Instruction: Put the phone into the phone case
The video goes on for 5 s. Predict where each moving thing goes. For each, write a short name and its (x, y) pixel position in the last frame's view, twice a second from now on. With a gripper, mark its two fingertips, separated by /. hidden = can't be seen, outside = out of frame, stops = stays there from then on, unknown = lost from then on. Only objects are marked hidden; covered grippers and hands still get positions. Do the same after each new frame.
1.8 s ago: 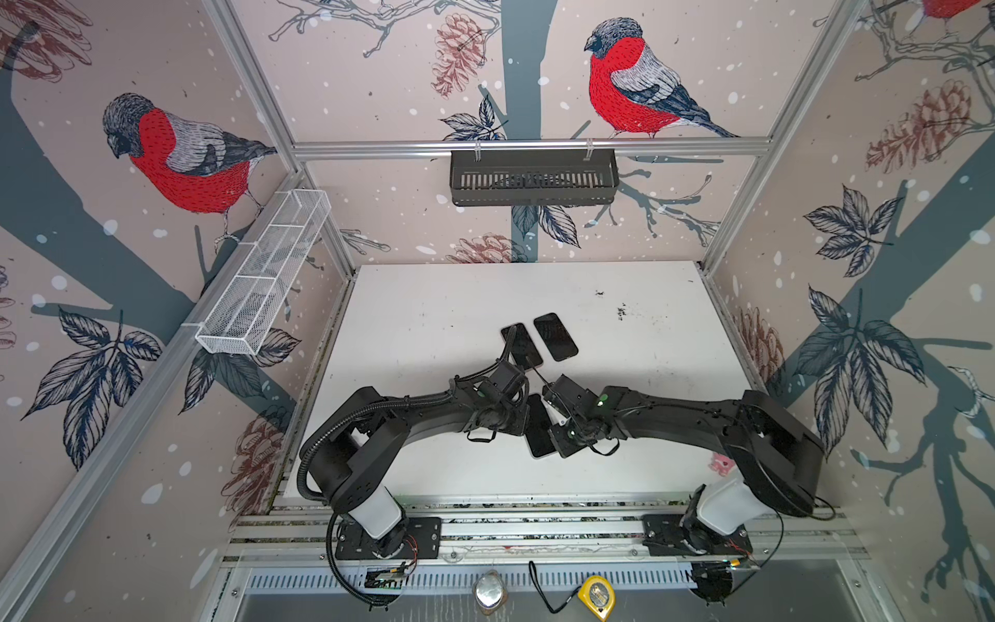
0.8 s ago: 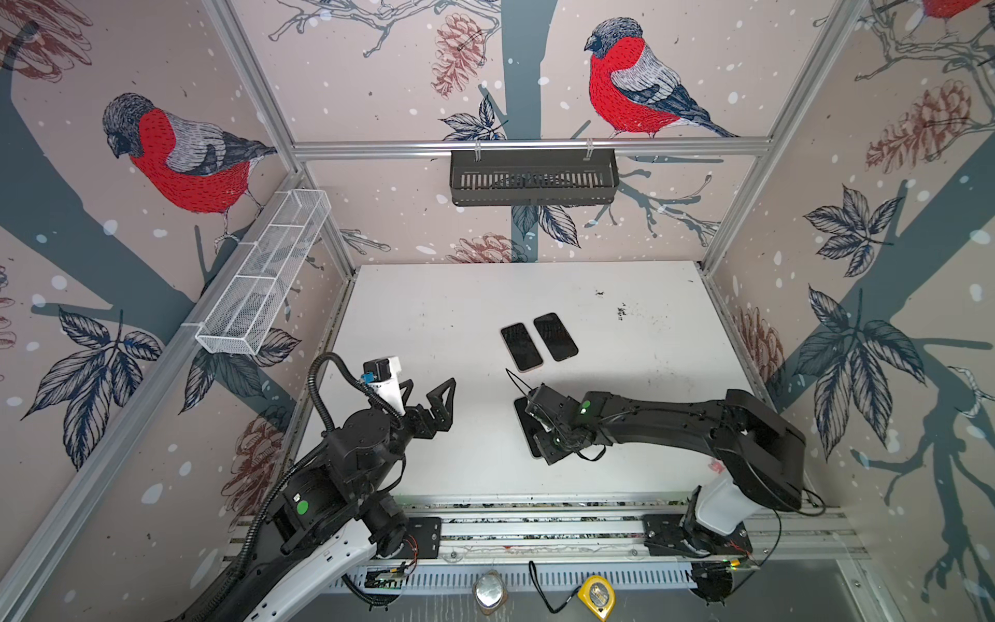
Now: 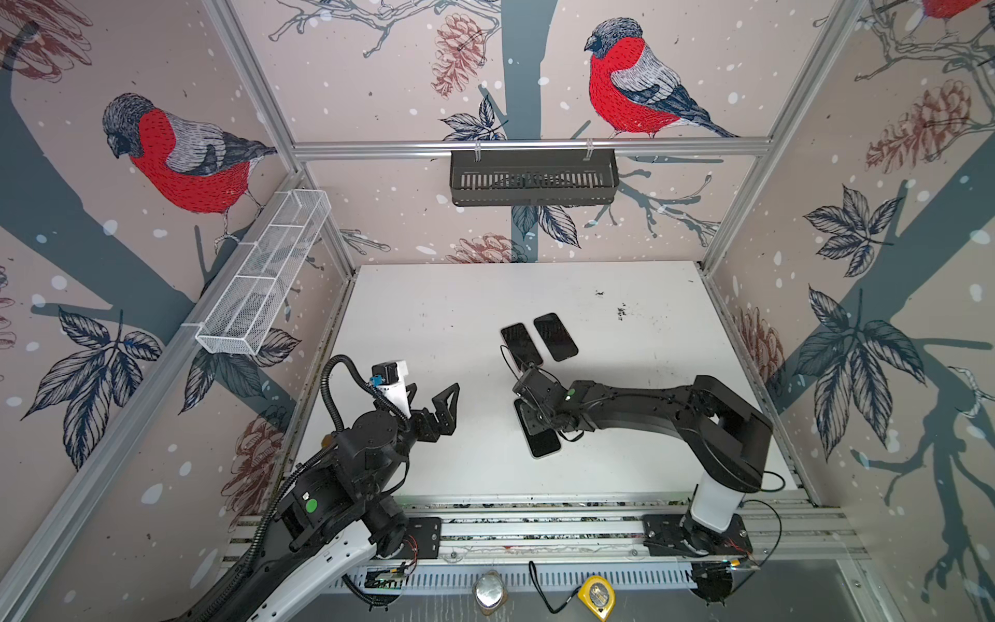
robot's right gripper: (529, 420)/(545, 413) (524, 413)/(540, 406) (538, 436)/(554, 425) (531, 431)/(548, 419) (522, 412)/(539, 401) (529, 438)/(556, 420) (522, 452)/(555, 431) (524, 448)/(555, 431) stops

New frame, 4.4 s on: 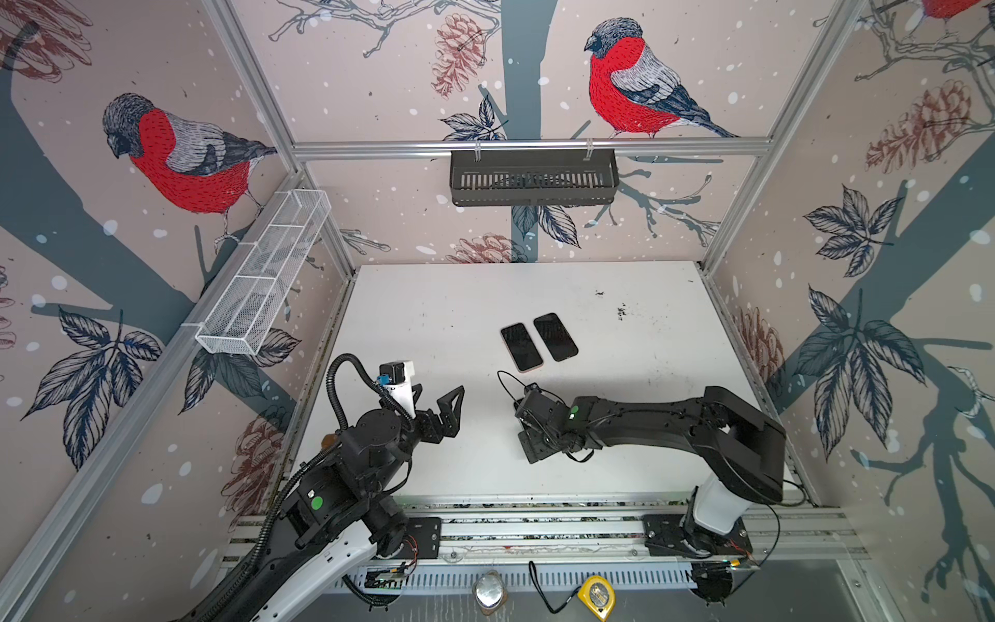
black phone in case: (536, 425) (536, 425) (534, 423) (522, 410) (502, 380) (487, 358) stops
robot's left gripper: (422, 386)/(462, 388) (423, 386)/(462, 389) (423, 386)/(463, 389) (423, 384)/(463, 387) (422, 384)/(461, 387) (424, 383)/(463, 386) (427, 384)/(466, 388) (433, 385)/(472, 390) (437, 385)/(476, 389) (447, 383)/(483, 385) (418, 364)/(459, 364)
robot's right gripper: (527, 446)/(558, 431) (527, 443)/(556, 430) (523, 442)/(550, 428) (512, 425)/(538, 412) (491, 395)/(516, 385) (477, 372)/(502, 364) (473, 370)/(502, 361) (509, 353)/(541, 345) (597, 356)/(632, 357) (637, 353)/(677, 360) (660, 363)/(705, 365)

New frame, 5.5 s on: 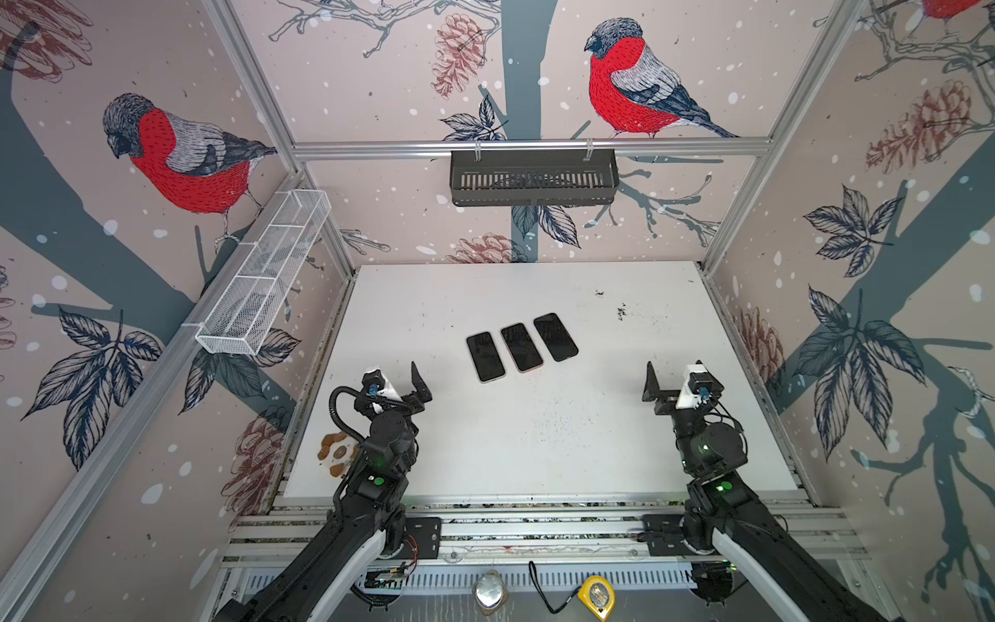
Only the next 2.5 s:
robot's left gripper: (371, 377)/(412, 364) (370, 371)/(410, 359) (372, 352)/(411, 343) stops
robot's right gripper: (650, 363)/(696, 362) (667, 348)/(713, 354) (660, 361)/(702, 368) (665, 345)/(707, 355) (659, 343)/(699, 349) (657, 342)/(697, 348)

